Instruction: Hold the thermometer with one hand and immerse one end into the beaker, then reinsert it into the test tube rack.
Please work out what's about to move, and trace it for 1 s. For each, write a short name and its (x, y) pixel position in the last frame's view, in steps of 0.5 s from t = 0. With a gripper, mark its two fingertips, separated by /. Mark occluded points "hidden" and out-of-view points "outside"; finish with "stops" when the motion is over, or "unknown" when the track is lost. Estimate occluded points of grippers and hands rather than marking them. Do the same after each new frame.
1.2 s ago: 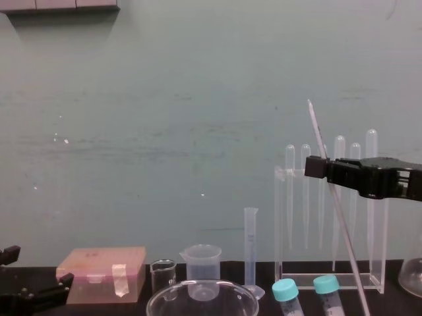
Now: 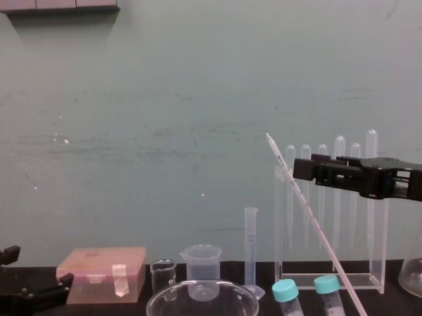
right gripper: (294, 169)/(312, 163) (293, 160)/(319, 154) (347, 176)/(389, 166)

